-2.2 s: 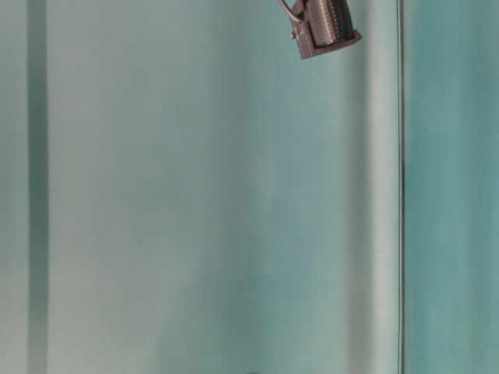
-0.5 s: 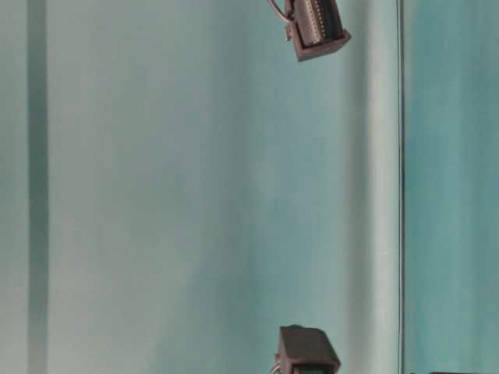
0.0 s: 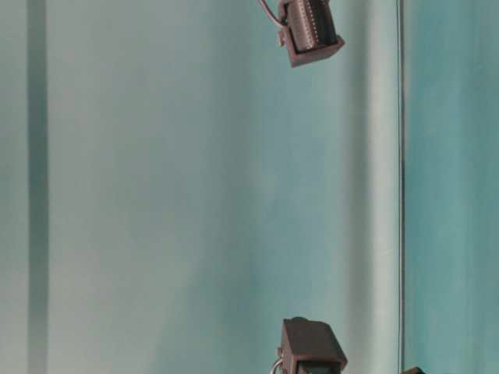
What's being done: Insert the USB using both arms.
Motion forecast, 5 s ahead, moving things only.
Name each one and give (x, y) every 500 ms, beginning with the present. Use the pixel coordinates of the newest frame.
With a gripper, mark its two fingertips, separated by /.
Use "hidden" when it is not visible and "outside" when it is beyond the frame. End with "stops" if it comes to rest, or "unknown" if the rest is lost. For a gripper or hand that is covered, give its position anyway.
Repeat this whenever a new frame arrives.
black male USB plug with thin cable: hidden hidden (456, 13) (373, 24) (290, 35) (244, 50) (253, 71) (261, 90) (271, 109) (273, 126) (274, 133)
black female USB socket with thick cable: hidden hidden hidden hidden hidden (254, 289) (268, 224) (273, 194) (273, 189) (277, 187) (281, 184)
left gripper: outside outside (446, 4)/(460, 2) (363, 18)/(381, 15) (281, 32)/(301, 28) (235, 49)/(258, 44) (243, 72)/(267, 66) (251, 92)/(275, 86) (260, 112)/(285, 105) (263, 128)/(287, 122) (263, 134)/(288, 128)
right gripper: outside outside outside outside outside (235, 283)/(277, 288) (250, 219)/(288, 222) (256, 188)/(292, 190) (256, 184)/(292, 185) (259, 182)/(295, 184) (263, 179)/(300, 181)

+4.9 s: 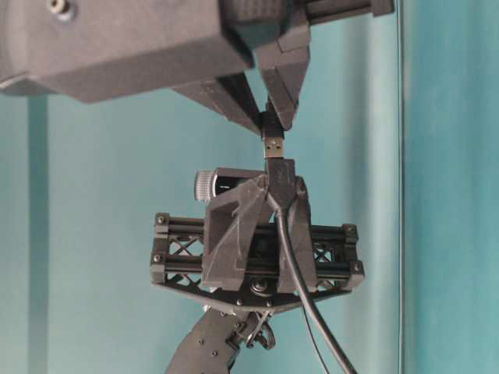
black male USB plug with thin cable: (272, 132) (277, 134) (282, 136) (283, 139) (283, 141) (290, 150) (290, 149) (290, 149) (290, 148) (292, 146) (296, 139)
black female USB socket with thick cable: (281, 185) (282, 183) (283, 180) (284, 175) (286, 177) (299, 188) (299, 190) (299, 192) (299, 194) (299, 188) (304, 179)
left gripper: (262, 134)/(286, 128) (267, 135)/(292, 129) (272, 138)/(296, 132) (273, 143)/(297, 138) (273, 146)/(297, 140) (279, 153)/(304, 148) (279, 157)/(305, 151) (279, 160)/(306, 154) (279, 164)/(307, 157) (281, 161)/(309, 157) (287, 151)/(315, 149)
right gripper: (263, 180)/(299, 182) (264, 177)/(300, 179) (265, 173)/(301, 175) (266, 166)/(302, 168) (267, 167)/(303, 169) (281, 178)/(316, 180) (280, 179)/(316, 180) (280, 180)/(316, 181) (279, 181)/(316, 181) (281, 172)/(317, 172) (285, 163)/(321, 164)

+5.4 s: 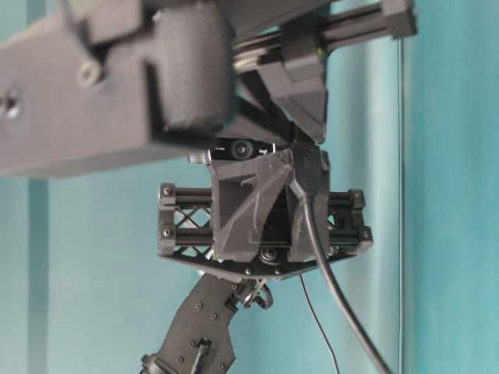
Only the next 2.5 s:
black male USB plug with thin cable: (300, 134) (291, 117) (422, 138) hidden hidden hidden
black female USB socket with thick cable: (307, 172) (297, 166) (436, 187) hidden hidden hidden
left gripper: (291, 142)/(320, 142) (250, 115)/(332, 108) (189, 68)/(194, 60) (173, 46)/(178, 39) (157, 24)/(163, 18) (145, 6)/(152, 2)
right gripper: (288, 156)/(324, 157) (279, 151)/(313, 152) (432, 176)/(437, 167) (392, 182)/(397, 174) (350, 188)/(355, 181) (317, 192)/(320, 187)

